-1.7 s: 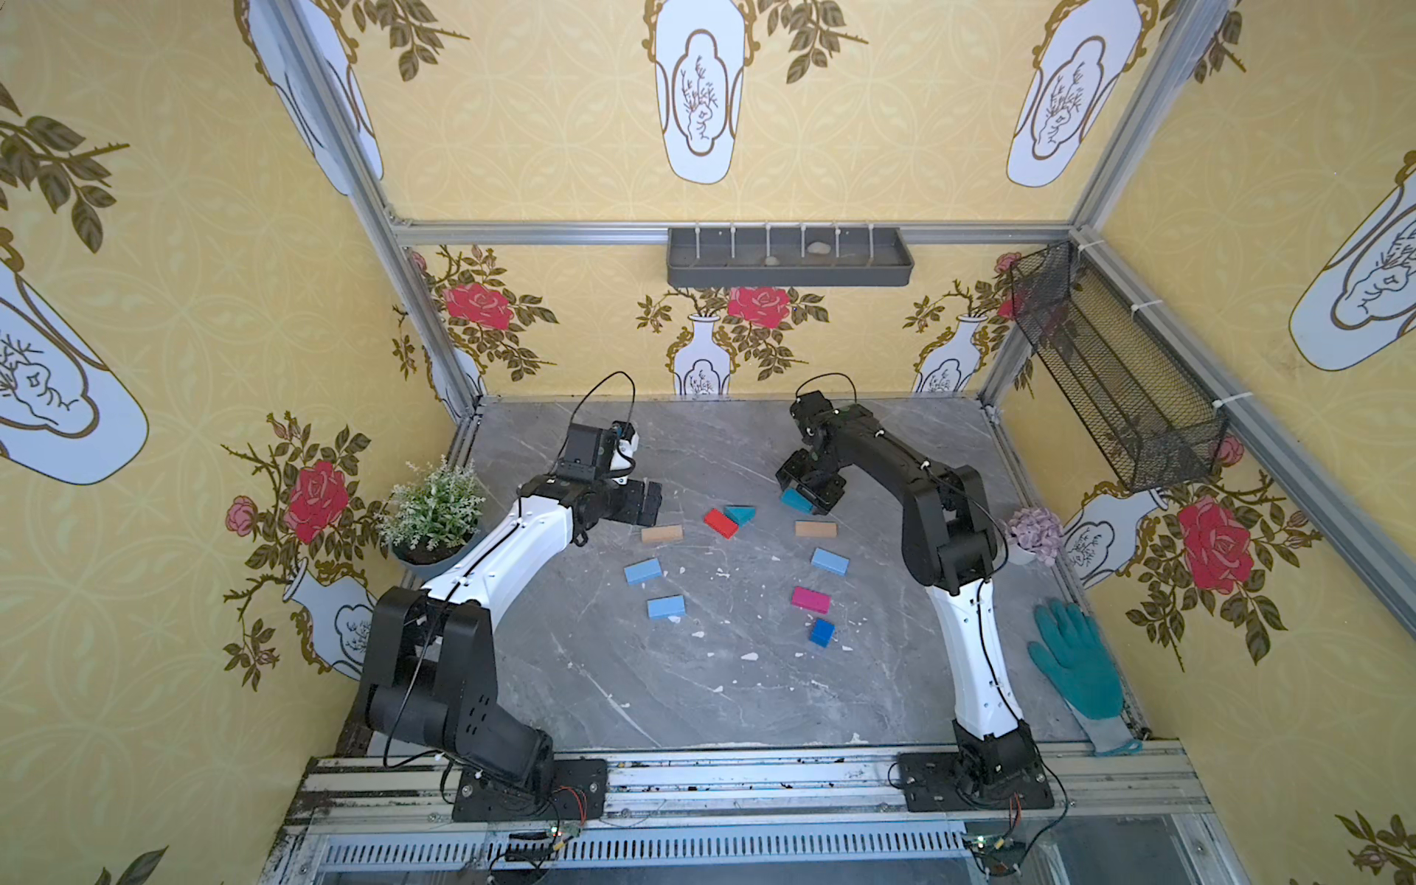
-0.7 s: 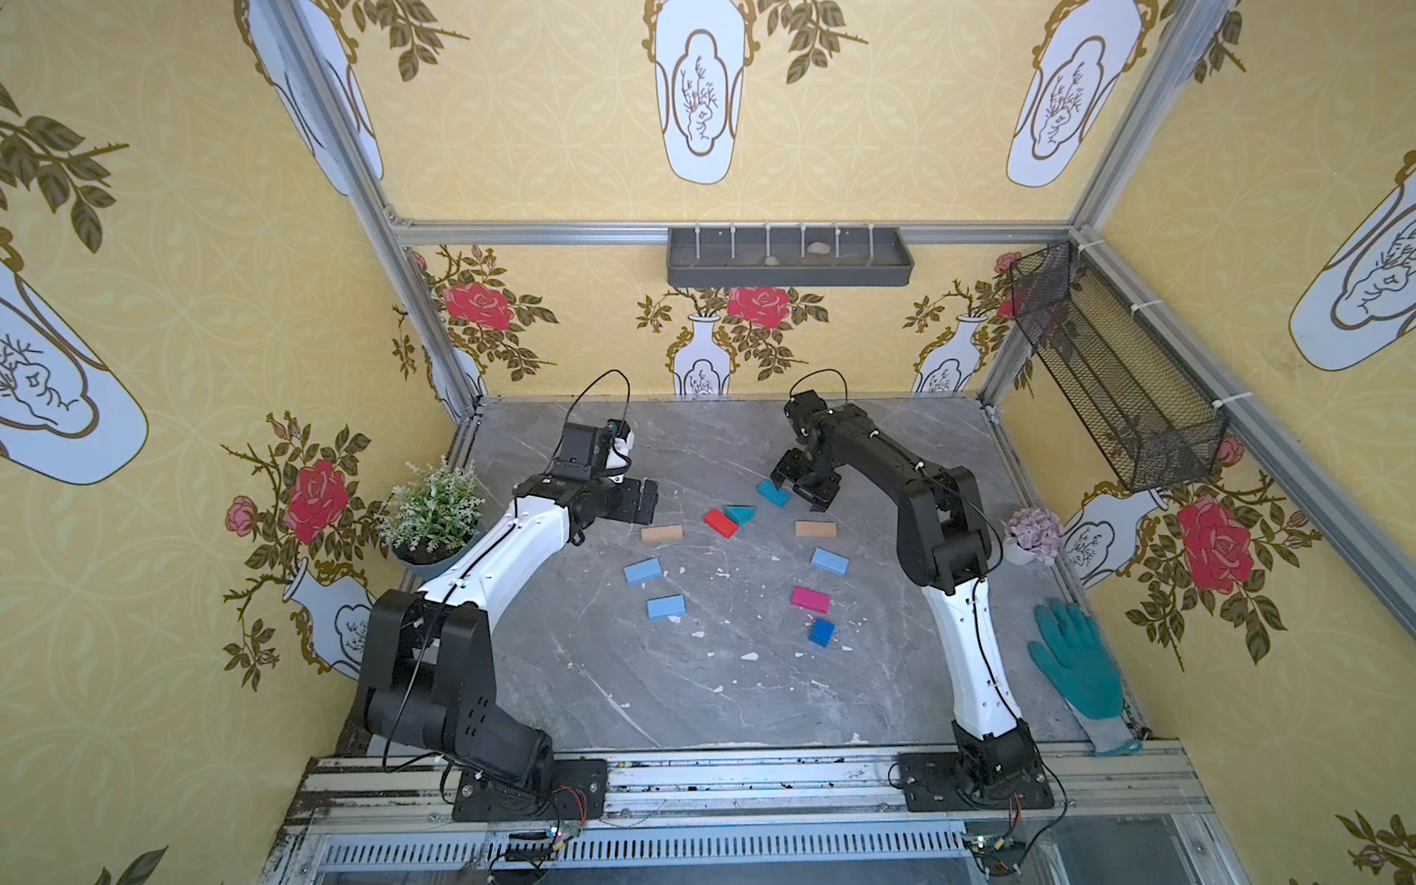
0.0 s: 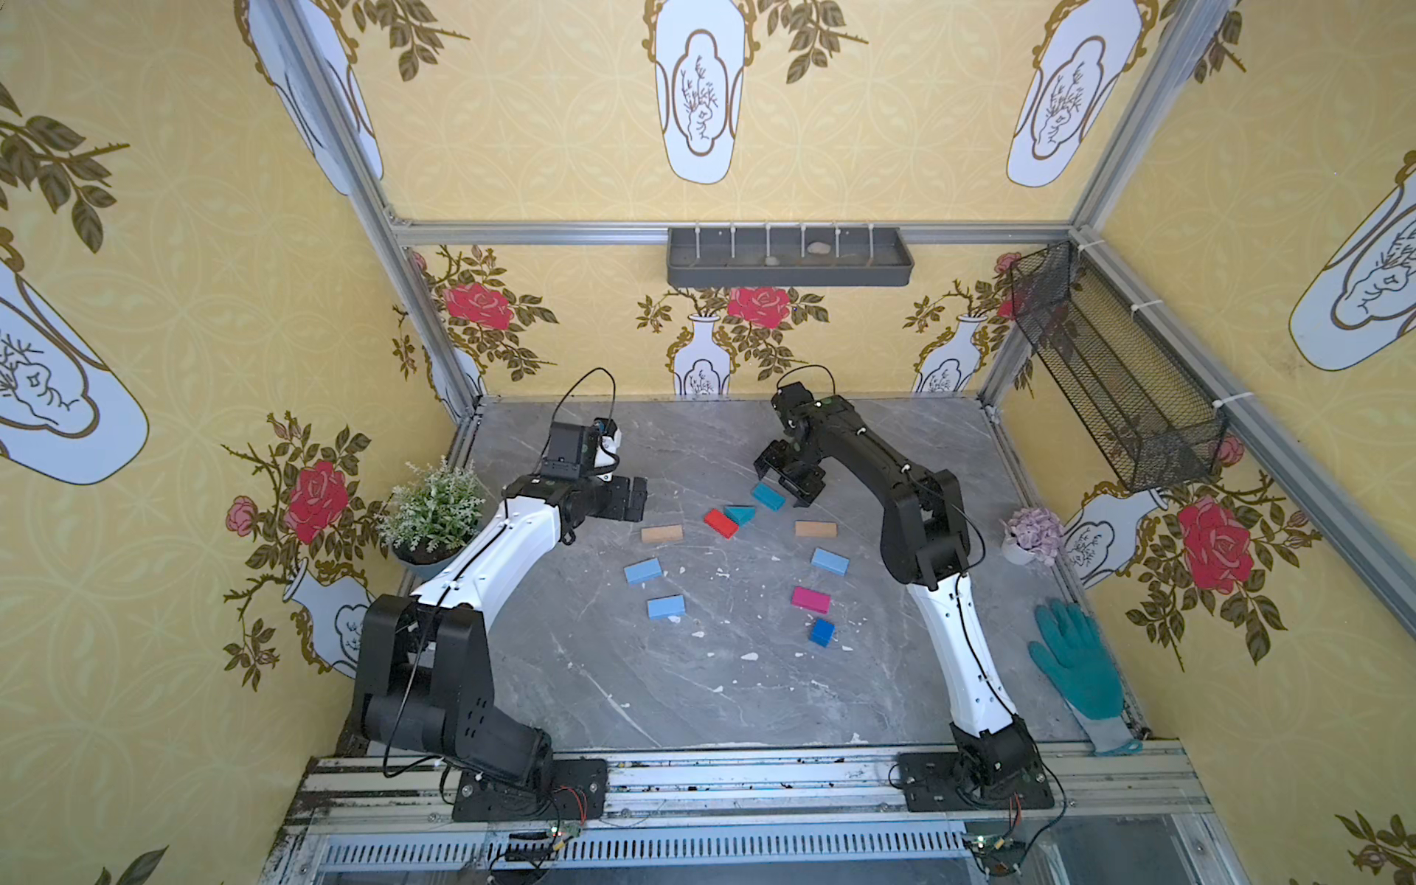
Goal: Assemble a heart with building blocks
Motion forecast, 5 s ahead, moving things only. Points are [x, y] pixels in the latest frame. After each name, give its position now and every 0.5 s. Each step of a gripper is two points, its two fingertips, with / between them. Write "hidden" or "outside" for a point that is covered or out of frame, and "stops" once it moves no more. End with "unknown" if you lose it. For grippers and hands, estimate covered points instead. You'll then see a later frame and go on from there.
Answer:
teal rectangular block: [768, 496] [766, 496] [765, 496] [765, 496] [765, 496] [765, 496] [786, 504] [820, 516] [837, 517] stops
robot's right gripper: [759, 472]/[791, 497] [749, 473]/[779, 497] [758, 486]/[789, 506] [755, 489]/[788, 507] [759, 472]/[795, 477] [746, 483]/[781, 484] [775, 496]/[788, 495] [823, 519]/[836, 523] [821, 493]/[854, 521] [818, 480]/[864, 499] [843, 512]/[890, 508]

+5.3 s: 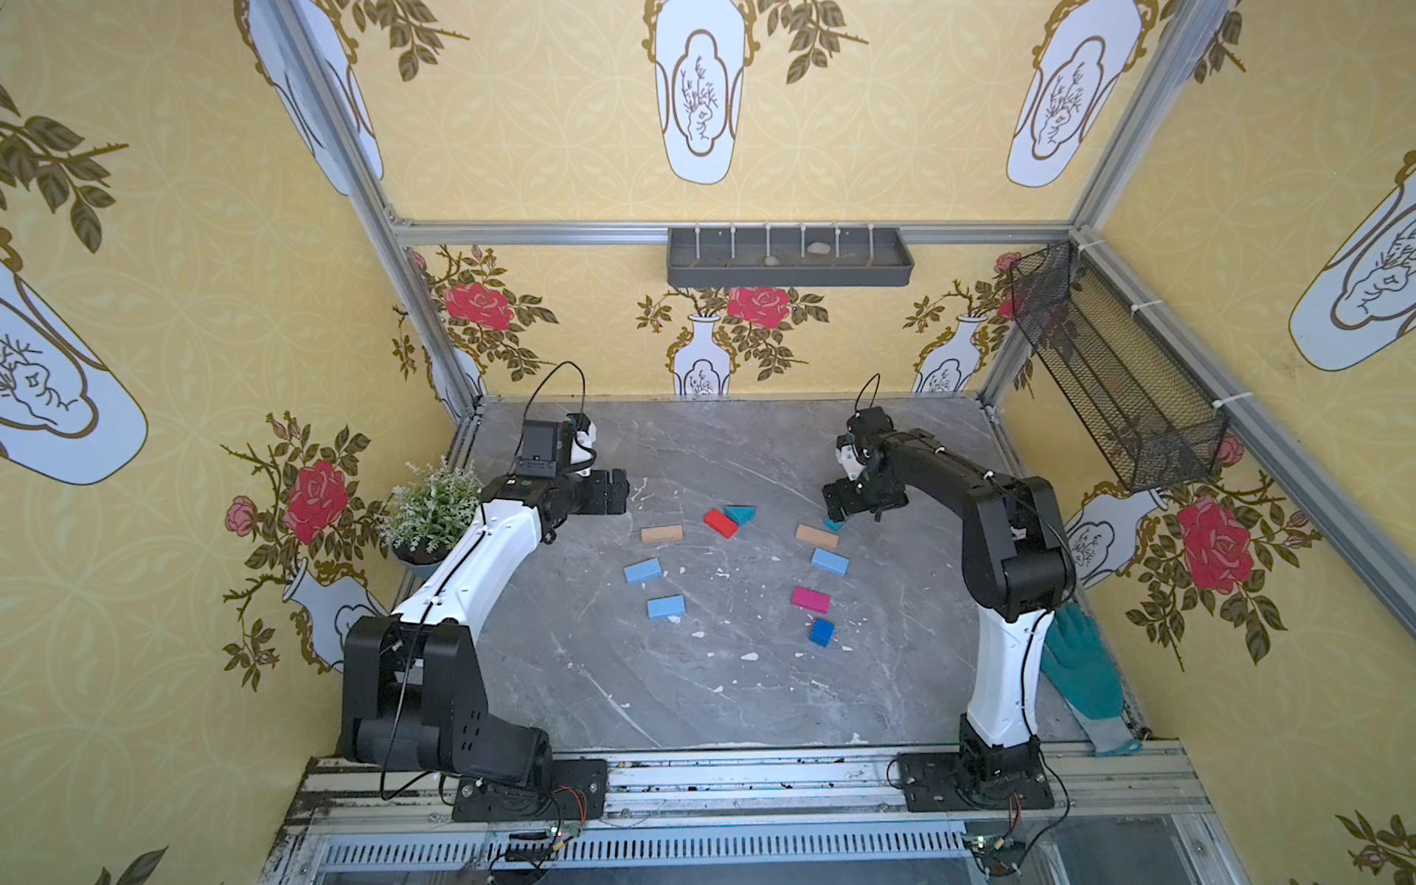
robot's right gripper: [830, 513]/[873, 501] [824, 519]/[863, 499] [830, 521]/[866, 499] [830, 521]/[855, 502] [827, 519]/[847, 504] [782, 516]/[802, 501] [754, 530]/[774, 514] [745, 526]/[765, 511] [743, 528]/[763, 512] [744, 525]/[766, 507] [738, 529]/[771, 502]

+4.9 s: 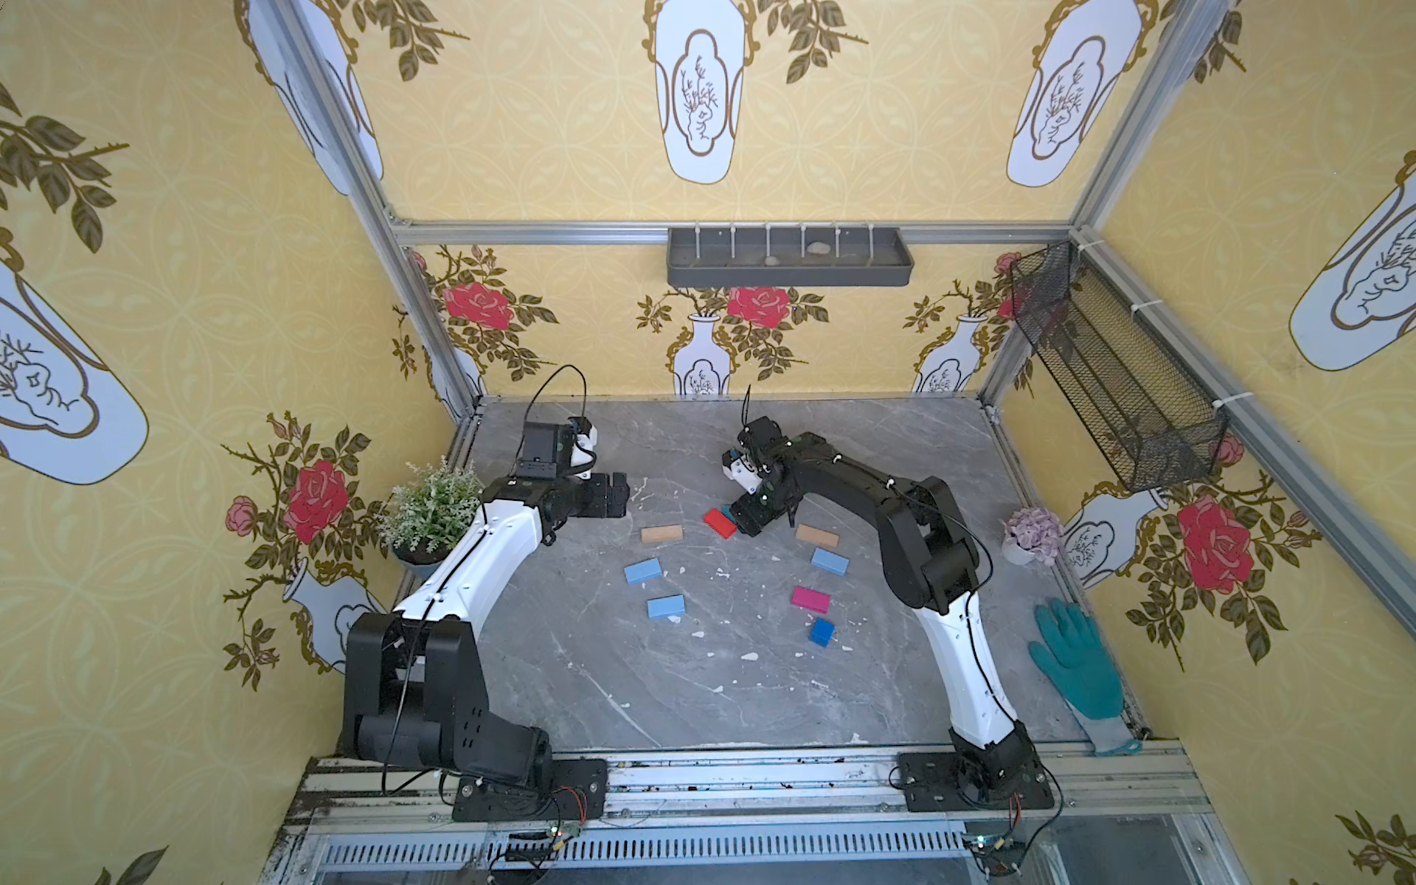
robot's left gripper: [576, 490]/[627, 491] [575, 489]/[626, 490] [606, 507]/[641, 517] [626, 523]/[658, 545] [635, 528]/[662, 550] [636, 530]/[662, 550] [638, 524]/[664, 545] [652, 534]/[664, 543] [661, 543]/[670, 551] [687, 556]/[696, 565] [698, 564]/[706, 574]
robot's right gripper: [741, 527]/[769, 504] [748, 524]/[783, 498] [799, 518]/[821, 502] [817, 540]/[838, 520] [817, 530]/[835, 511] [807, 544]/[825, 524] [807, 547]/[824, 528] [811, 542]/[817, 536] stops

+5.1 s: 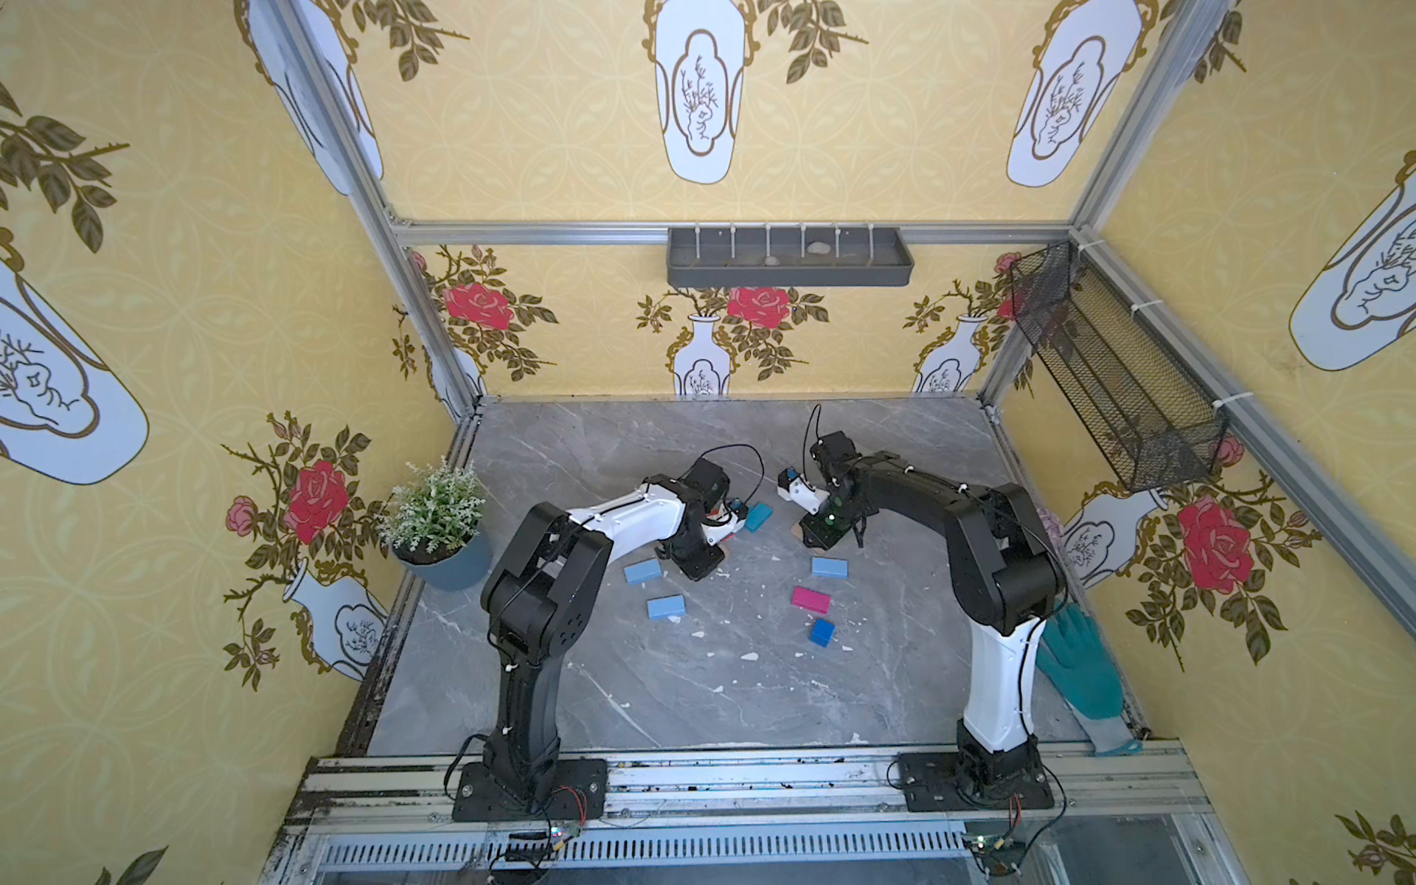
robot's left gripper: [696, 564]/[705, 573] [682, 553]/[691, 561] [688, 544]/[696, 553] [689, 541]/[697, 549] [674, 542]/[683, 550] [676, 538]/[685, 547] [680, 534]/[688, 542] [680, 533]/[689, 542] [682, 533]/[690, 541] [674, 521]/[703, 552] [656, 495]/[695, 527]
robot's right gripper: [806, 541]/[812, 535] [803, 536]/[810, 530] [802, 536]/[809, 530] [801, 535]/[807, 529] [789, 533]/[794, 527] [787, 532]/[792, 525] [786, 532]/[792, 525] [783, 529]/[789, 522] [781, 529]/[787, 522] [772, 540]/[794, 512] [782, 537]/[810, 504]

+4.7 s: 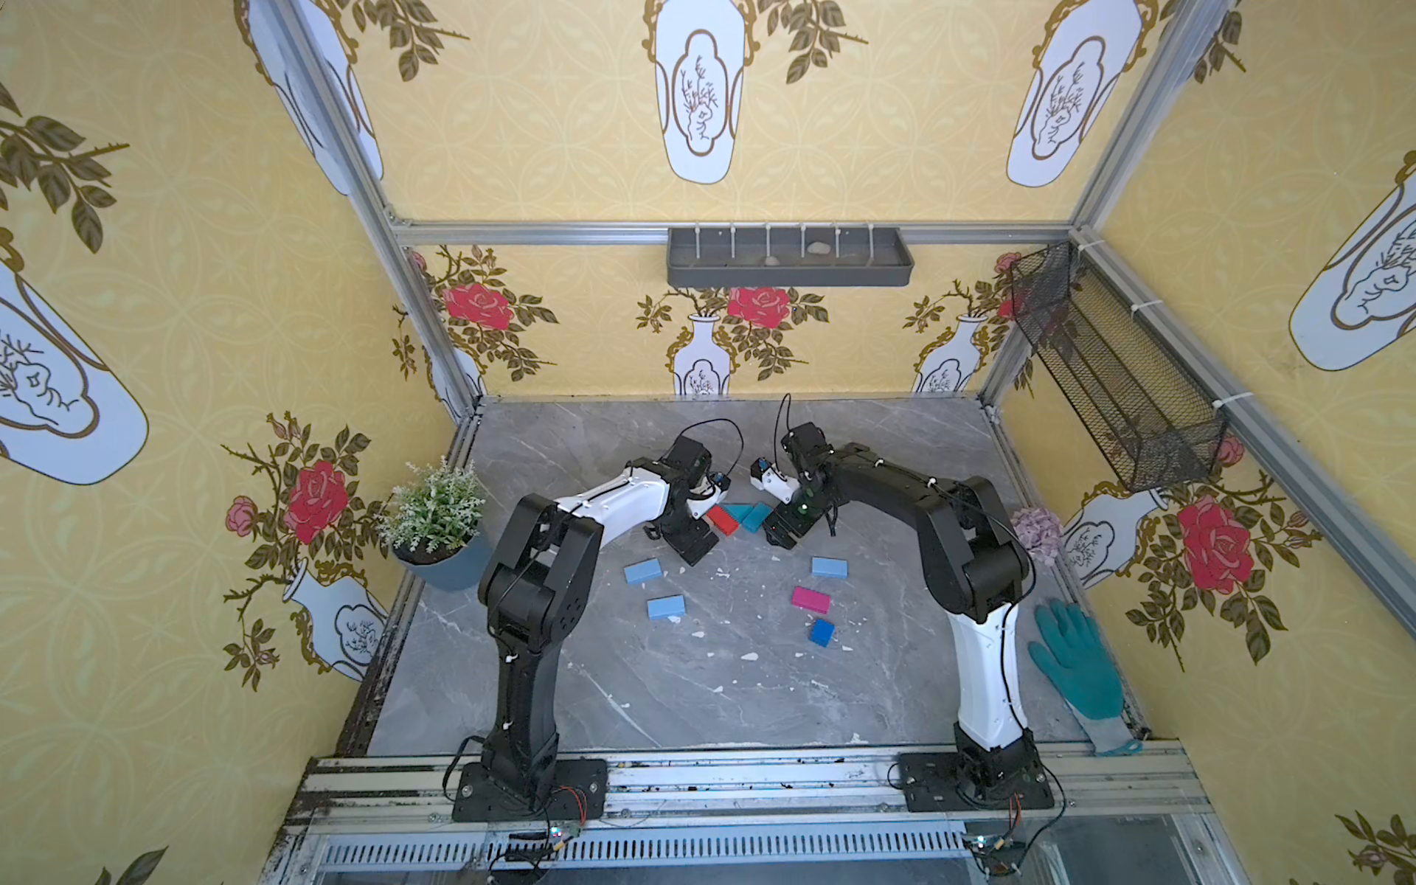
light blue block: [642, 571] [642, 571] [642, 571] hidden hidden hidden [673, 553] [686, 559] hidden [695, 566] [703, 568]
light blue block: [830, 566] [830, 566] [830, 566] [830, 566] hidden [819, 575] [821, 547] stops
robot's left gripper: [669, 521]/[703, 554] [623, 501]/[664, 531] [609, 553]/[643, 581] [614, 559]/[645, 586] [625, 560]/[647, 579] [640, 576]/[653, 583] [673, 545]/[689, 545] [682, 560]/[695, 550] [686, 568]/[697, 557] [689, 569]/[700, 558] [700, 568]/[711, 558]
robot's right gripper: [772, 540]/[799, 508] [795, 539]/[827, 508] [833, 589]/[860, 558] [835, 592]/[860, 555] [823, 587]/[836, 566] [822, 589]/[827, 581] [820, 564]/[828, 557] stops

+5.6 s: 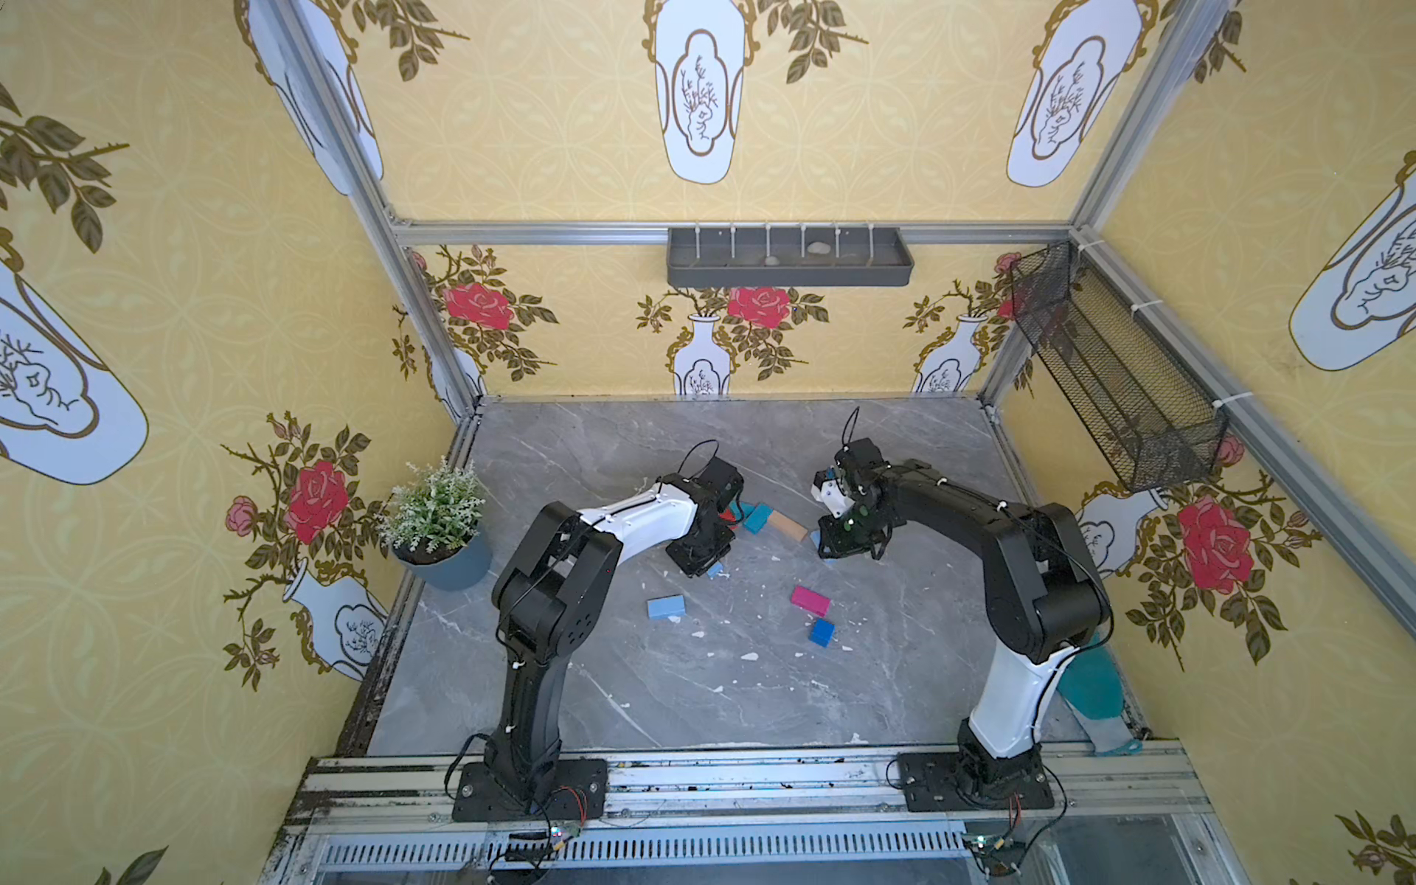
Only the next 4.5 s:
light blue block: [823, 538] [823, 538] [823, 538] [825, 537] [828, 535] [801, 553] [785, 556] stops
robot's left gripper: [702, 568]/[714, 558] [701, 567]/[712, 556] [700, 562]/[711, 552] [695, 563]/[714, 548] [679, 544]/[724, 511] [623, 517]/[675, 494] [610, 522]/[664, 503] stops
robot's right gripper: [821, 553]/[831, 550] [820, 554]/[830, 551] [820, 555]/[830, 552] [820, 556]/[829, 553] [824, 552]/[835, 550] [794, 567]/[806, 571] [769, 552]/[780, 558] stops

